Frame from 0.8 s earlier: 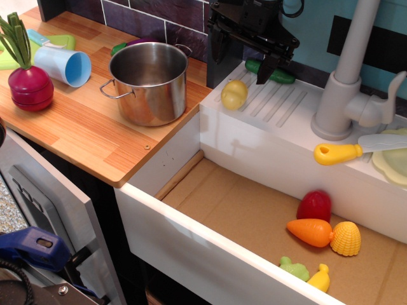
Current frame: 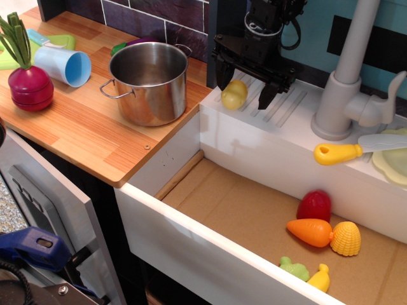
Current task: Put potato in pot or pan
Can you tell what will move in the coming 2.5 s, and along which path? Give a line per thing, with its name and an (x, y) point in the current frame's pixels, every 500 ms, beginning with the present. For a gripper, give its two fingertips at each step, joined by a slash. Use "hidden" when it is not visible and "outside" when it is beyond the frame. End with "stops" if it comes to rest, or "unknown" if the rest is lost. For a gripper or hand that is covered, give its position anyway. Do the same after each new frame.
yellow potato: (234, 95) (242, 96) (240, 94) (229, 94) (209, 61) (173, 42)
black robot gripper: (222, 90)/(262, 109) (218, 97)/(255, 115) (228, 90)/(256, 105) (217, 92)/(245, 106) (197, 58)/(225, 74) (162, 40)/(191, 57)

